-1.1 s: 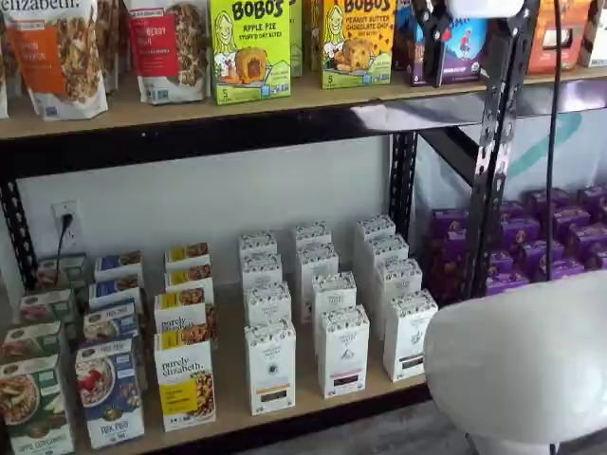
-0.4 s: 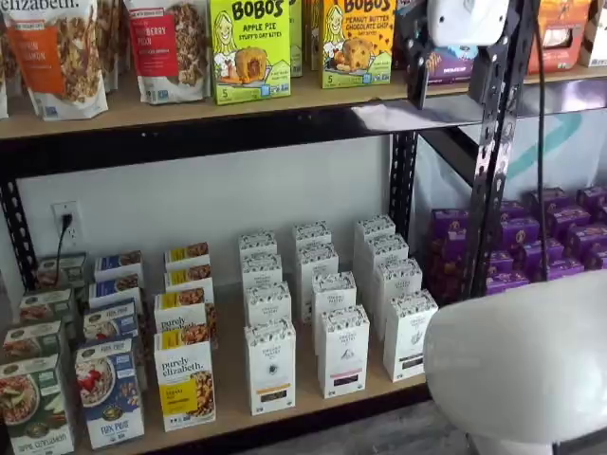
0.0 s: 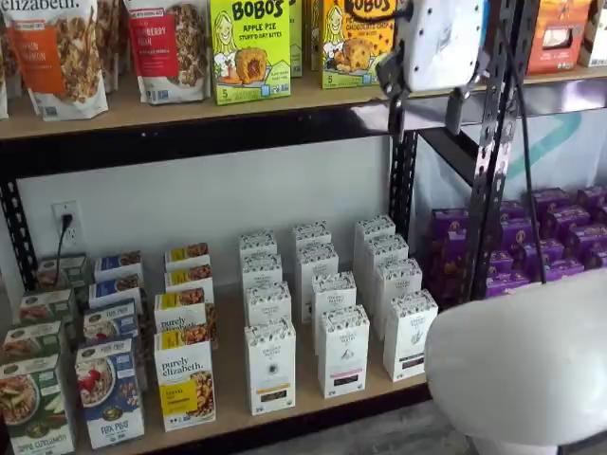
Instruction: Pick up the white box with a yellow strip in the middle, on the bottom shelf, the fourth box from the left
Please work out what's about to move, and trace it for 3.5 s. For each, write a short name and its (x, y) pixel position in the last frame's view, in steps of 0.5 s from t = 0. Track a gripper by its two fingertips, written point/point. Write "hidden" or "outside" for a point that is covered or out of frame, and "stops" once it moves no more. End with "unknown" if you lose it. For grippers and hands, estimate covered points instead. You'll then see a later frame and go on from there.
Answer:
gripper: (397, 135)/(449, 128) (378, 186)/(425, 175) (355, 220)/(400, 210) (326, 249)/(369, 238) (291, 278)/(333, 271) (272, 305)/(311, 297) (269, 317)/(306, 308) (273, 319)/(308, 311)

